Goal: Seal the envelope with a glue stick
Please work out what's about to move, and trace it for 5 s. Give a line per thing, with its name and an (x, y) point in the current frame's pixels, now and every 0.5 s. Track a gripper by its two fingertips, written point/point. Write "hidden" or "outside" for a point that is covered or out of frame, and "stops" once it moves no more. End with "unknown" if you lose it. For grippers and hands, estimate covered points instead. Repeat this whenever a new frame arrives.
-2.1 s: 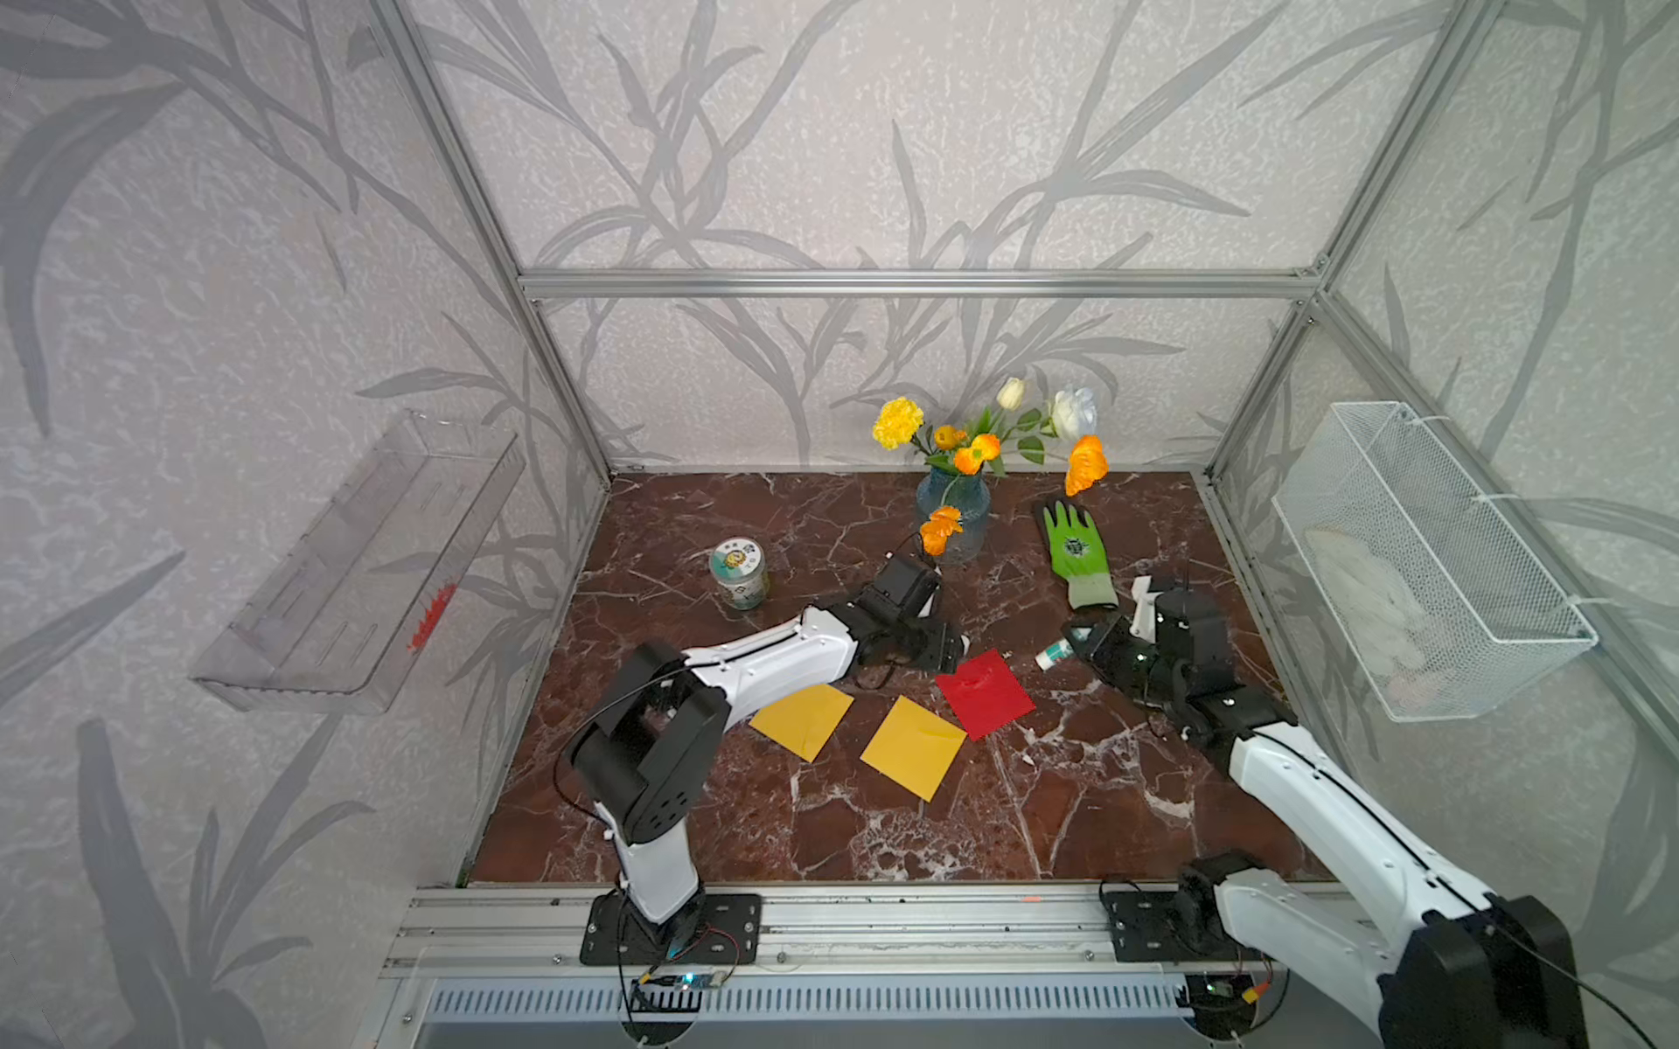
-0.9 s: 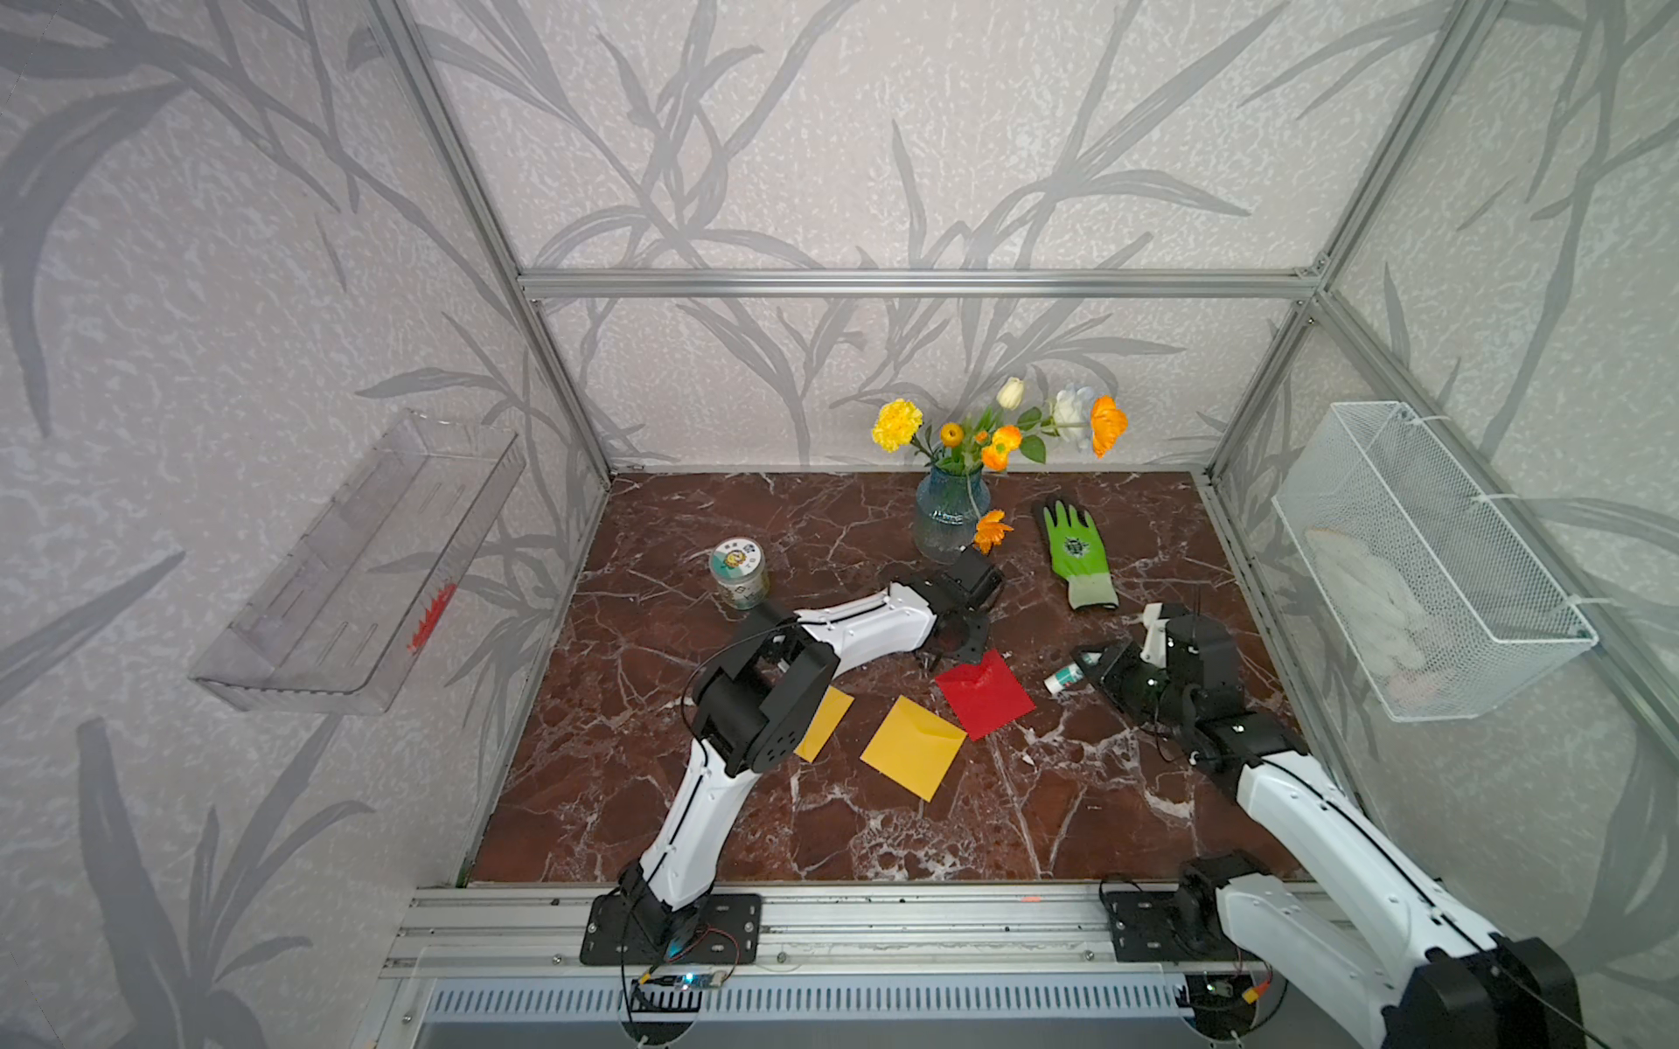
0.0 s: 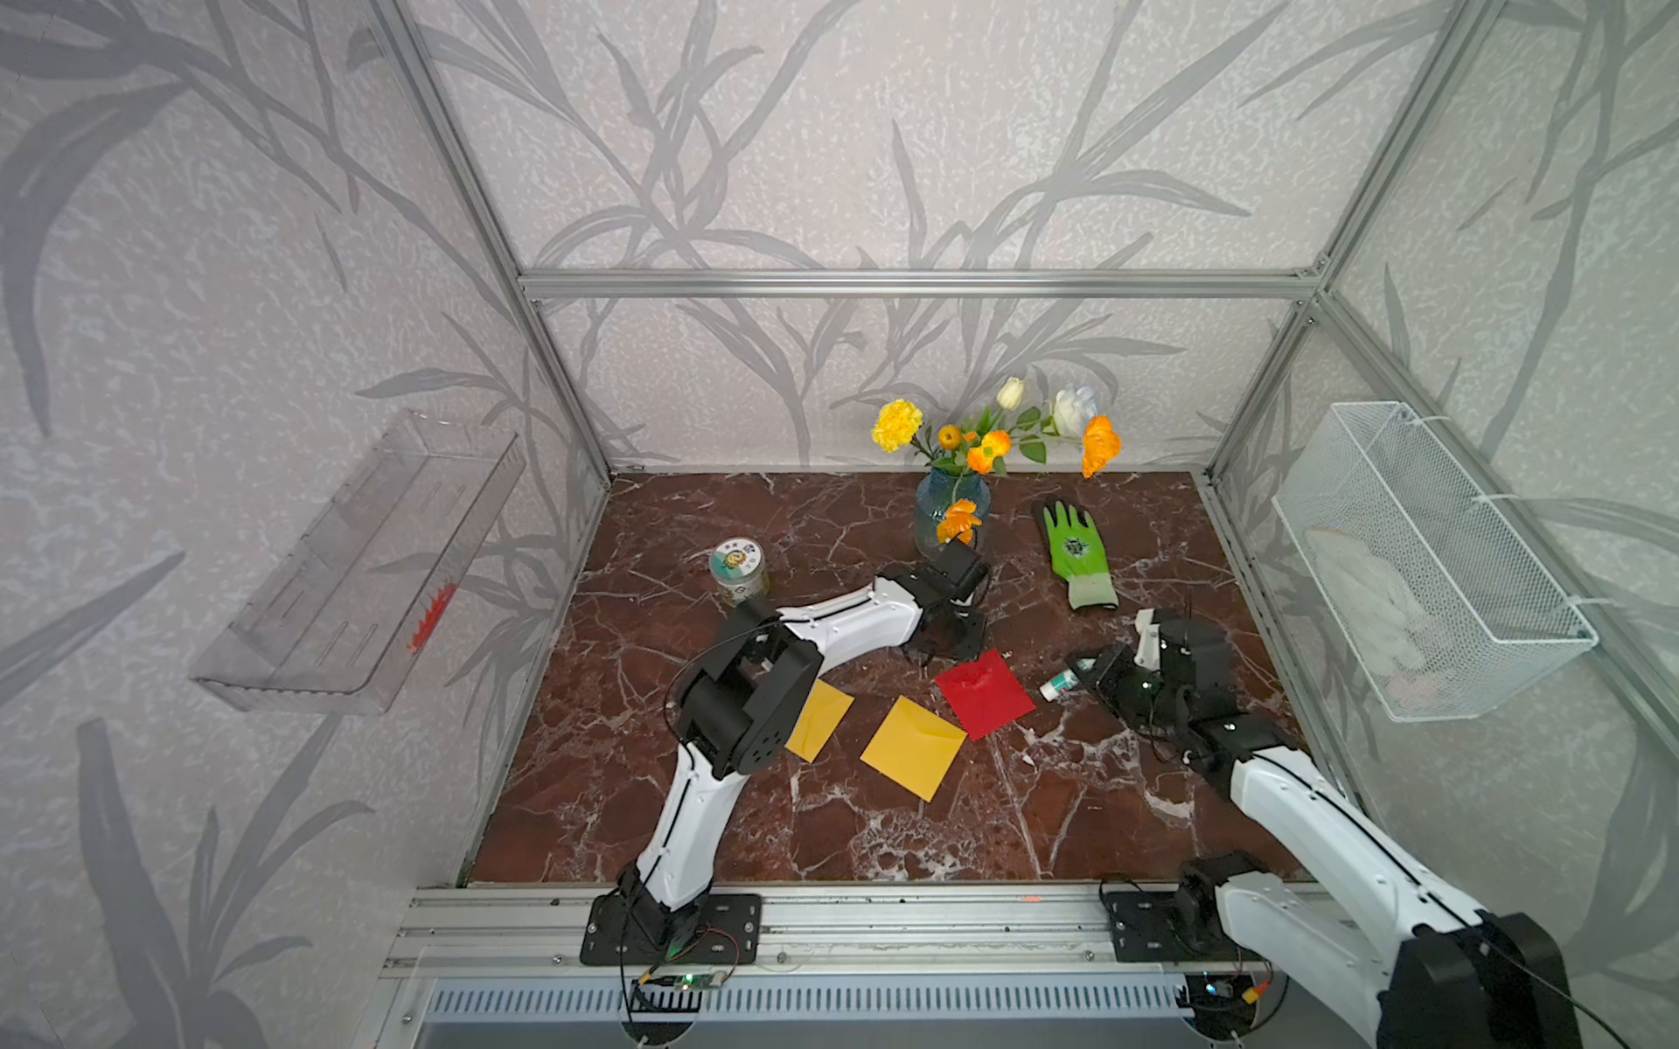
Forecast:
white and green glue stick: (1065, 682) (1048, 648) (1022, 611) (1001, 584) (993, 578) (990, 580) (986, 587) (1012, 599) (1039, 636) (1013, 685) (1006, 706)
small white glue cap: hidden (948, 614) (960, 596) (960, 593) (960, 593) (957, 596) (961, 649) (979, 711) (994, 726) stops
robot's left gripper: (958, 643)/(970, 645) (949, 614)/(956, 607) (964, 588)/(966, 579) (963, 590)/(965, 580) (963, 591)/(965, 580) (964, 595)/(967, 583) (966, 597)/(970, 584) (952, 619)/(961, 598) (929, 655)/(952, 649) (918, 685)/(941, 682) (917, 690)/(939, 687)
robot's right gripper: (1068, 659)/(1076, 668) (1053, 627)/(1058, 637) (1024, 598)/(1025, 609) (1006, 561)/(1006, 571) (995, 559)/(995, 569) (991, 562)/(991, 572) (986, 566)/(986, 576) (1024, 574)/(1025, 585) (1056, 616)/(1064, 624) (1007, 673)/(1019, 676) (999, 690)/(1012, 692)

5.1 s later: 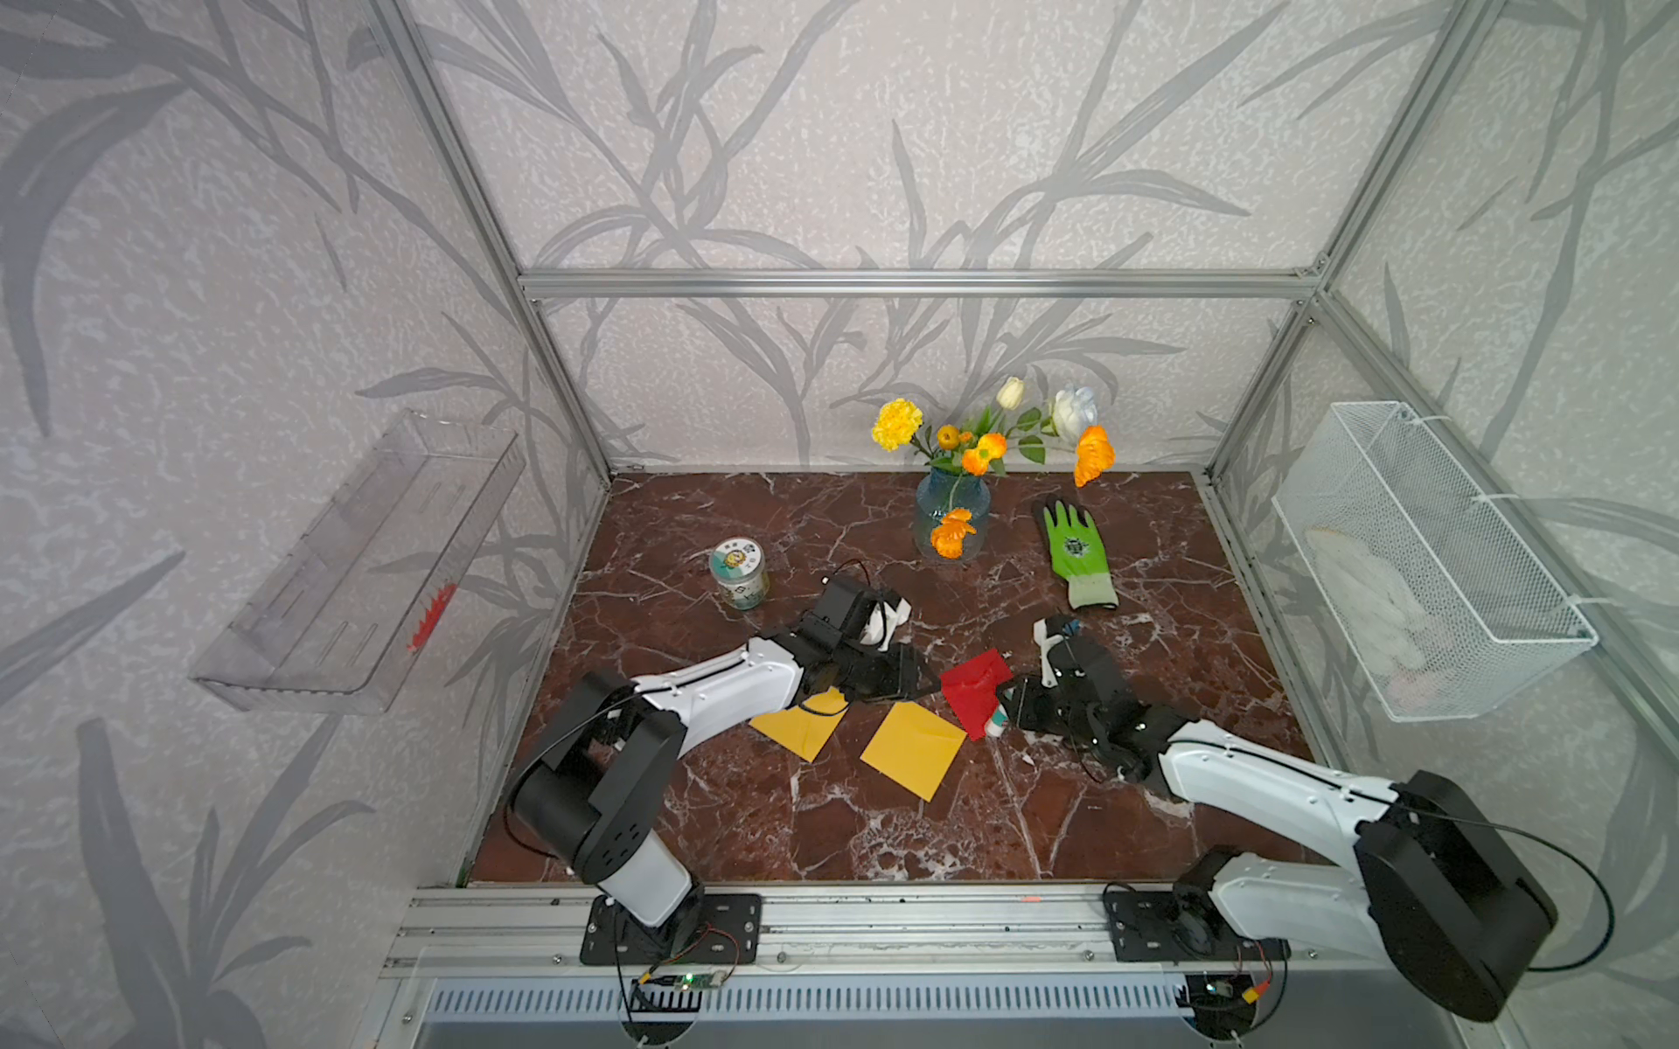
white and green glue stick: (1005, 711) (1006, 716) hidden hidden hidden (1023, 763) (1004, 755) (993, 753) stops
small white glue cap: (994, 729) (997, 732) hidden hidden hidden (1015, 773) hidden hidden hidden hidden hidden
robot's left gripper: (917, 691)/(939, 687) (917, 690)/(940, 687) (918, 690)/(940, 687) (918, 691)/(941, 687) (924, 686)/(947, 682) (970, 706)/(995, 709) (974, 728)/(1000, 732) (974, 743)/(996, 747) (974, 752)/(986, 755) stops
robot's right gripper: (999, 691)/(1011, 693) (1005, 688)/(1018, 690) (1019, 699)/(1034, 700) (1027, 709)/(1041, 709) (1016, 731)/(1031, 728) (1012, 750)/(1026, 745) (981, 759)/(994, 750) (972, 763)/(985, 753) stops

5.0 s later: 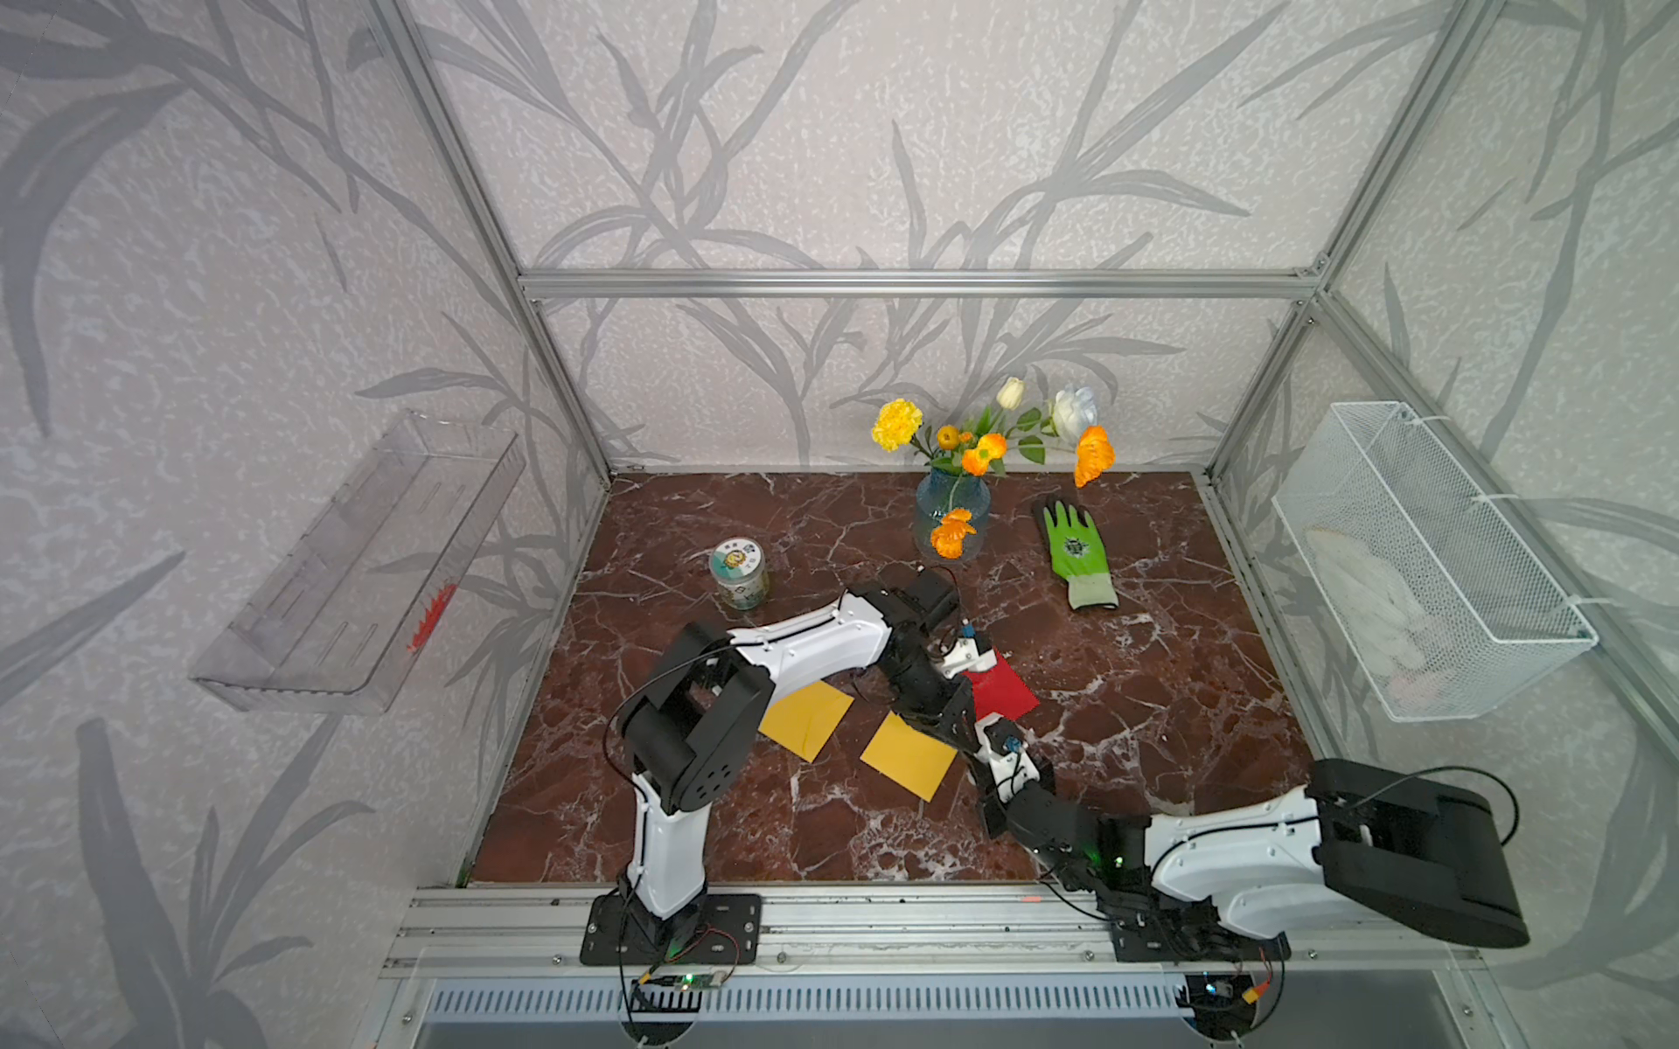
white and green glue stick: (986, 750) (986, 753) (986, 755) (1033, 751) (1080, 747) (1092, 725) (1084, 697) stops
small white glue cap: hidden hidden hidden hidden (1086, 755) (1085, 740) (1084, 718) stops
robot's left gripper: (968, 749)/(977, 751) (969, 754)/(976, 756) (970, 759)/(977, 761) (957, 754)/(975, 758) (928, 678)/(953, 671) (888, 663)/(914, 650) (862, 653)/(889, 641) (837, 651)/(866, 637) (777, 608)/(827, 588) (666, 603)/(731, 588) (663, 625)/(726, 617)
robot's right gripper: (966, 759)/(980, 750) (969, 761)/(983, 753) (969, 762)/(984, 755) (991, 770)/(1005, 763) (1051, 743)/(1066, 741) (1079, 719)/(1095, 722) (1075, 679)/(1090, 680) (1068, 685)/(1100, 684) (1079, 629)/(1148, 631) (1142, 618)/(1214, 637) (1146, 623)/(1217, 644)

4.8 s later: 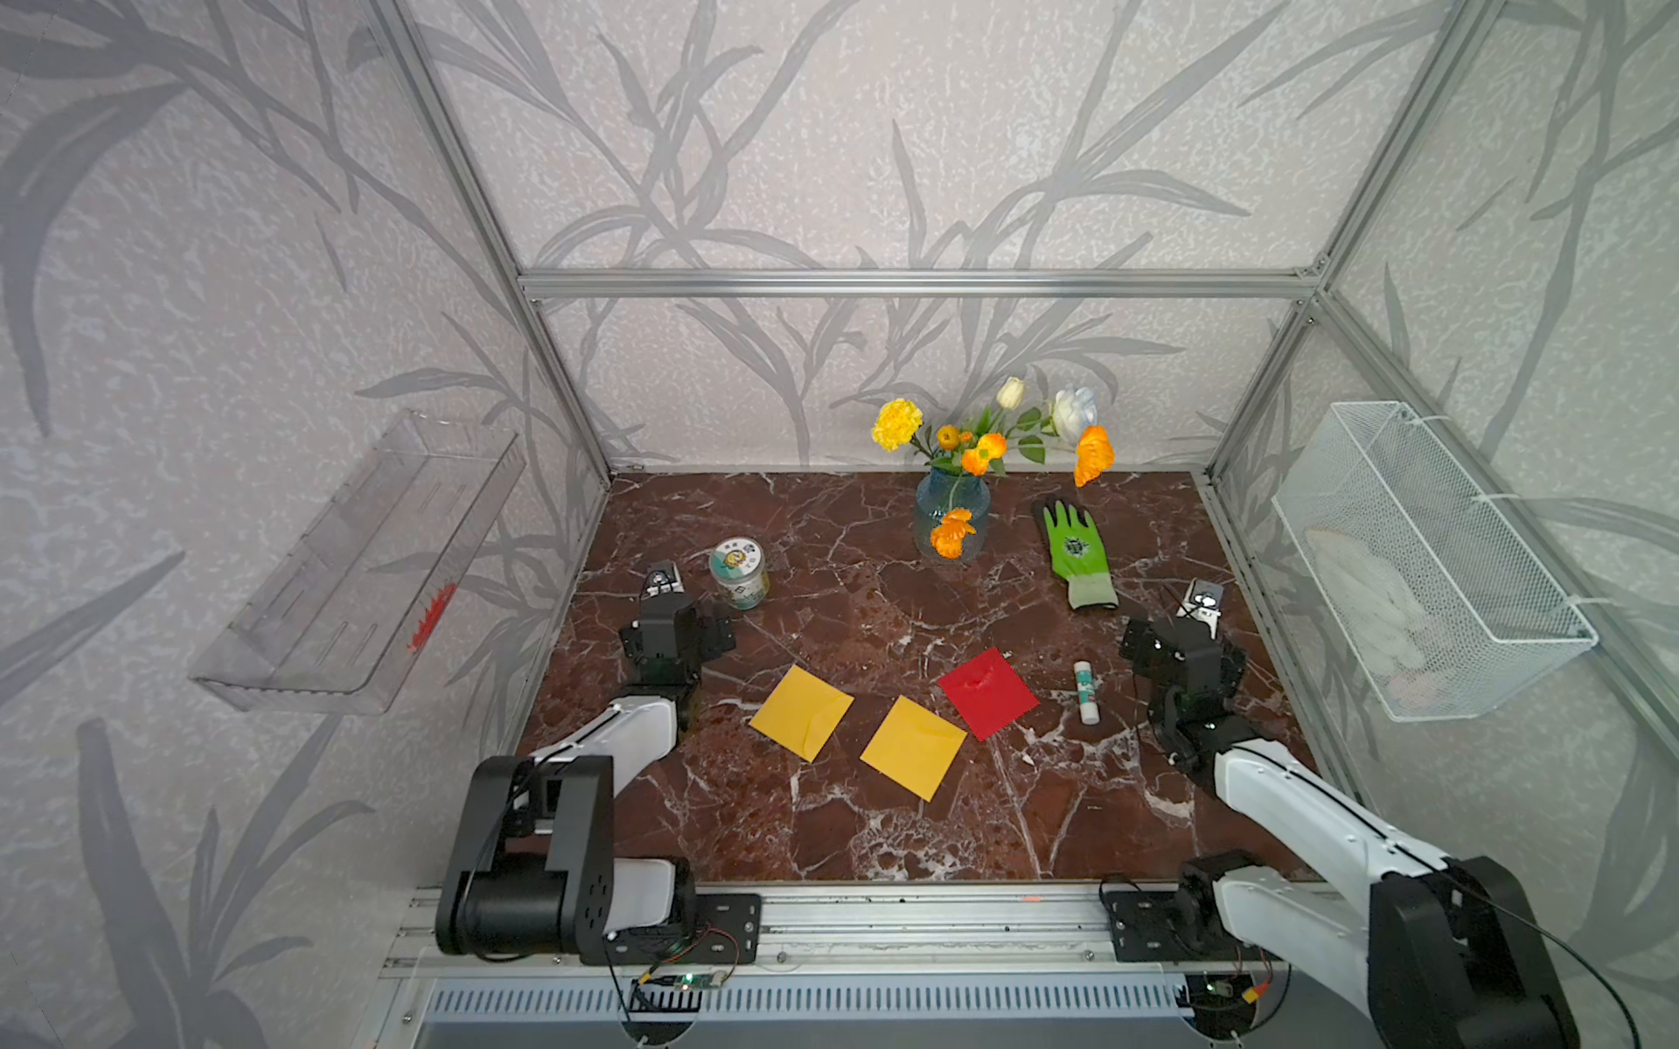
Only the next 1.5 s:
robot's right gripper: (1149, 616)/(1220, 638) (1125, 623)/(1195, 634) (1092, 606)/(1157, 606) (1089, 608)/(1153, 607)

